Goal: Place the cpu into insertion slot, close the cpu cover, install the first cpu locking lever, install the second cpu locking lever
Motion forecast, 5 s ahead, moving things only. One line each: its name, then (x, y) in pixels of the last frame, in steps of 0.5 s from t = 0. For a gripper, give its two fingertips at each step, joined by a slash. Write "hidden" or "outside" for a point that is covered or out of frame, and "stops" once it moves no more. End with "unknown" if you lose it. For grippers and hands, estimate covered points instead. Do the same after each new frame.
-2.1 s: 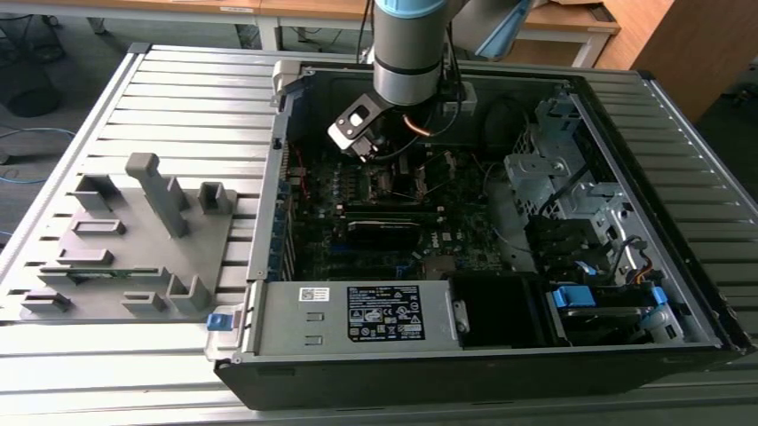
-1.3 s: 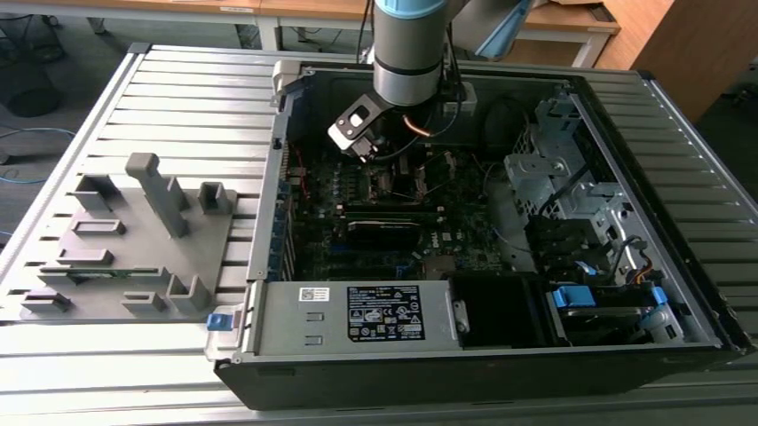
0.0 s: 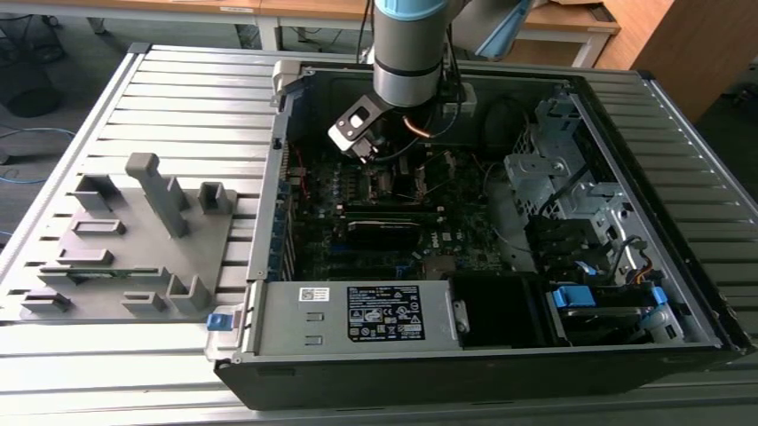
gripper: (401, 198)/(398, 175) (402, 198)/(398, 174) (402, 195)/(398, 170) (402, 193)/(399, 168) (402, 193)/(399, 168) (402, 190)/(399, 173) (401, 185)/(400, 178) stops

